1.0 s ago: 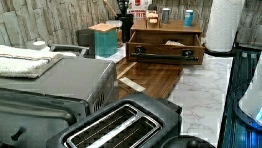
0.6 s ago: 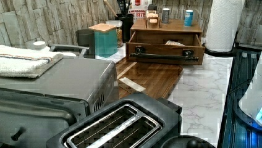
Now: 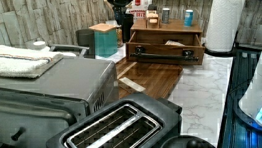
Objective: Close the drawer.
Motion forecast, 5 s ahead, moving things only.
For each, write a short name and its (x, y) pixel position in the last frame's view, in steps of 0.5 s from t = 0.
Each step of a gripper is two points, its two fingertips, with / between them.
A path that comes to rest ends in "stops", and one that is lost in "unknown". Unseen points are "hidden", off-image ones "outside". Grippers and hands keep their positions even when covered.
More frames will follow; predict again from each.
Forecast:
wooden drawer with metal handle: (165, 48) (165, 48) (165, 48) (165, 48) (165, 48) (165, 48) (165, 48) (165, 47) (165, 45) (166, 41) (166, 38)
robot gripper: (120, 26)/(121, 24) (127, 43)/(128, 40) (134, 53)/(135, 50) (140, 60)/(141, 57) (145, 65)/(146, 62) (149, 70)/(150, 67) (160, 67)/(161, 64) (162, 67)/(162, 64) (163, 65)/(163, 62) (163, 57)/(163, 54) (163, 49)/(163, 46)

